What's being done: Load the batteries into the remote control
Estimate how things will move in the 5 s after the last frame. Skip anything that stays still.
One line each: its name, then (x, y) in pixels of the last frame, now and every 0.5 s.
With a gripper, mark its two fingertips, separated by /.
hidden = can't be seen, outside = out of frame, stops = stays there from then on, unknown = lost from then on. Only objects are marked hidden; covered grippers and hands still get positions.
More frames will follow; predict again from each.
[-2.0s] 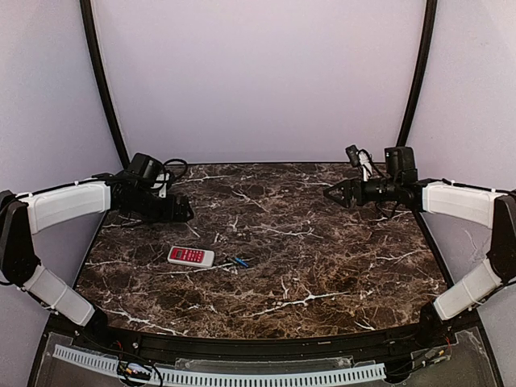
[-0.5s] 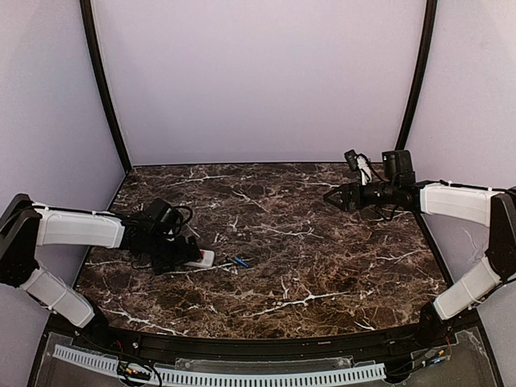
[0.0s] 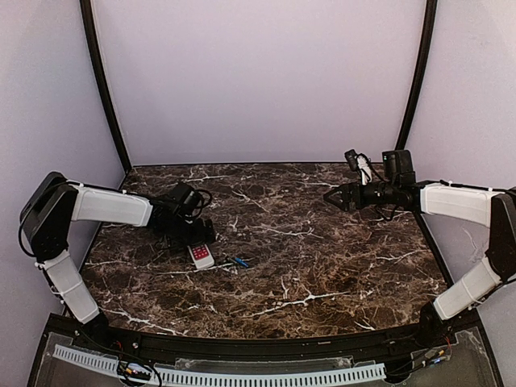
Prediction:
white remote control with red face: (199, 253) (201, 252) (200, 252) (202, 244) (215, 221) (235, 240) (238, 270) (244, 270) (248, 253) (266, 217) (275, 200)
small gray battery cover: hidden hidden hidden hidden hidden hidden hidden hidden hidden (242, 221) (253, 201)
robot's left gripper: (187, 249)/(216, 240) (187, 249)/(214, 250) (189, 250)/(210, 251) (190, 252)/(207, 252) (207, 220)/(222, 223) (233, 244)/(235, 246) (238, 275)/(231, 275) (244, 281)/(236, 279) (244, 286)/(233, 281) (207, 197)/(212, 201) (223, 204)/(235, 206)
robot's right gripper: (325, 197)/(340, 191) (325, 197)/(340, 190) (325, 195)/(340, 189) (325, 194)/(340, 187) (325, 195)/(331, 180) (308, 224)/(303, 188) (289, 257)/(279, 223) (274, 273)/(267, 254) (269, 277)/(265, 269) (285, 221)/(286, 216) (294, 205)/(294, 204)

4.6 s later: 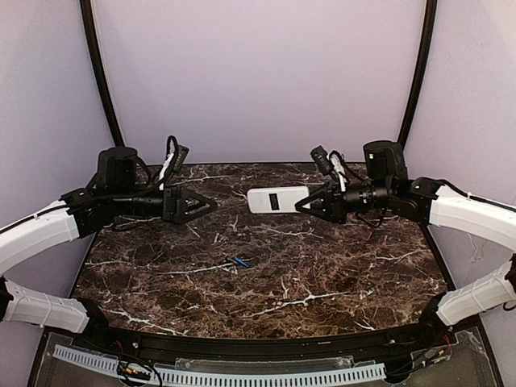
white remote control with red face: (278, 200) (275, 200) (273, 202) (274, 202) (275, 203) (277, 206) (280, 206) (282, 208) (283, 211) (284, 212) (287, 213)
small gray battery cover: (256, 201) (252, 201) (249, 201) (250, 200) (251, 201) (255, 206) (259, 206) (261, 208) (262, 210) (264, 212) (267, 213)
robot's left gripper: (206, 202)/(216, 205) (229, 204)/(240, 207) (244, 202)/(250, 204) (248, 200)/(250, 200) (248, 201)/(250, 201) (246, 209)/(252, 208) (248, 205)/(250, 205) (245, 207)/(253, 204) (253, 209)/(265, 207) (257, 213)/(268, 212) (255, 215)/(264, 213)
robot's right gripper: (296, 207)/(297, 205) (293, 207)/(294, 206) (291, 209)/(292, 208) (294, 208)/(294, 208) (294, 209)/(294, 209) (295, 213)/(296, 213) (297, 211)/(298, 212) (299, 213)/(300, 213) (298, 217)/(299, 218) stops

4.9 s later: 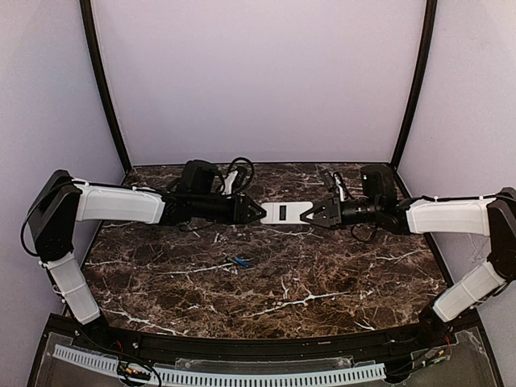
white remote control with red face: (286, 213) (287, 213) (289, 213) (294, 210) (302, 210) (302, 219) (304, 227) (306, 235) stops
small gray battery cover: (267, 213) (268, 213) (269, 213) (268, 220) (263, 248) (256, 248) stops
robot's left gripper: (254, 215)/(264, 213) (260, 217)/(265, 215) (262, 216)/(263, 215) (263, 211)/(263, 210) (256, 211)/(256, 210) (228, 229)/(238, 230) (217, 243)/(226, 255) (226, 246)/(228, 261) (227, 238)/(234, 251) (219, 249)/(226, 257) (227, 257)/(240, 258)
robot's right gripper: (301, 218)/(302, 219) (301, 220)/(302, 220) (305, 218)/(306, 219) (309, 216)/(310, 216) (316, 214)/(318, 215) (317, 223)/(319, 223) (319, 234)/(319, 234) (323, 238)/(324, 238) stops

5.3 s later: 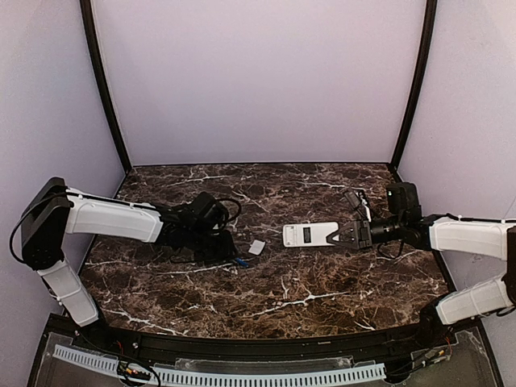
white remote control with red face: (311, 235) (311, 235) (313, 234) (313, 237) (308, 248) (296, 273) (293, 281) (293, 284) (287, 286) (281, 287) (279, 287)
black battery: (232, 261) (232, 261) (234, 260) (230, 258) (229, 250) (230, 234) (233, 232) (235, 235) (238, 236) (243, 240) (249, 251)
robot's left gripper: (226, 257)/(238, 254) (223, 263)/(234, 259) (231, 259)/(236, 257) (227, 257)/(230, 257) (225, 235)/(228, 235) (228, 225)/(231, 226) (229, 225)/(231, 225) (234, 231)/(237, 232) (237, 232)/(239, 232) (241, 236)/(243, 236) (251, 247)/(253, 248)
robot's right gripper: (328, 239)/(328, 239) (329, 239)/(329, 239) (330, 238)/(330, 238) (330, 238)/(330, 237) (327, 250)/(327, 250) (312, 277)/(312, 277) (310, 285)/(317, 285) (310, 277)/(321, 274) (301, 296)/(307, 291) (289, 305)/(304, 284) (283, 304)/(298, 282)

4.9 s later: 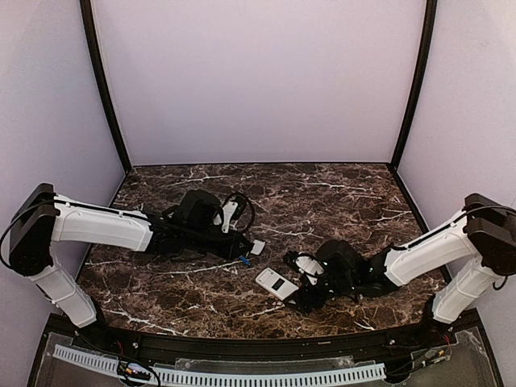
white remote control with red face: (281, 287) (273, 288) (266, 288) (262, 287) (260, 286) (259, 286) (253, 286) (250, 283) stops
black battery: (250, 250) (248, 253) (247, 255) (247, 257) (243, 261) (240, 264) (238, 266) (238, 268) (237, 270) stops
robot's left gripper: (250, 246)/(252, 247) (250, 249)/(252, 250) (247, 252)/(249, 253) (248, 253)/(250, 254) (240, 262)/(241, 263) (241, 260)/(243, 261) (239, 261)/(241, 261) (236, 262)/(238, 263) (235, 262)/(236, 263) (234, 265)/(235, 266) (233, 266)/(235, 267)
robot's right gripper: (285, 303)/(300, 281) (274, 304)/(288, 285) (264, 303)/(278, 282) (277, 304)/(286, 289) (267, 304)/(280, 286) (269, 305)/(280, 283) (263, 301)/(271, 286) (256, 299)/(266, 286) stops

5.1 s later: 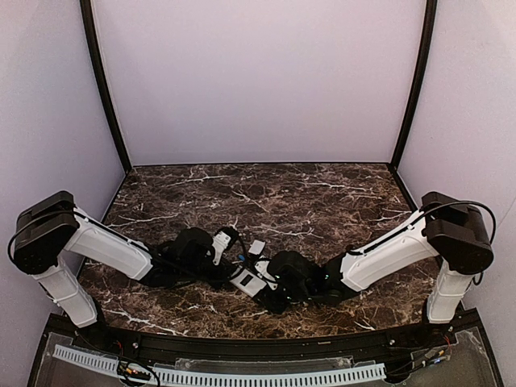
white remote control with red face: (249, 283) (251, 282) (252, 281) (253, 282) (254, 282) (255, 283) (258, 284) stops
black battery: (237, 273) (240, 271) (241, 271) (241, 271) (242, 271) hidden hidden (247, 271) stops
robot's left gripper: (233, 266)/(235, 267) (236, 266)/(238, 267) (237, 268)/(238, 269) (238, 269)/(239, 270) (237, 272)/(238, 273) (239, 274)/(241, 276) (233, 271)/(240, 277) (219, 277)/(229, 284) (226, 270)/(238, 278) (225, 271)/(236, 277) (228, 268)/(241, 274)
robot's right gripper: (256, 298)/(268, 285) (258, 297)/(270, 285) (259, 297)/(271, 285) (260, 297)/(272, 285) (261, 297)/(274, 285) (263, 297)/(275, 285) (266, 299)/(278, 285) (269, 298)/(281, 285) stops

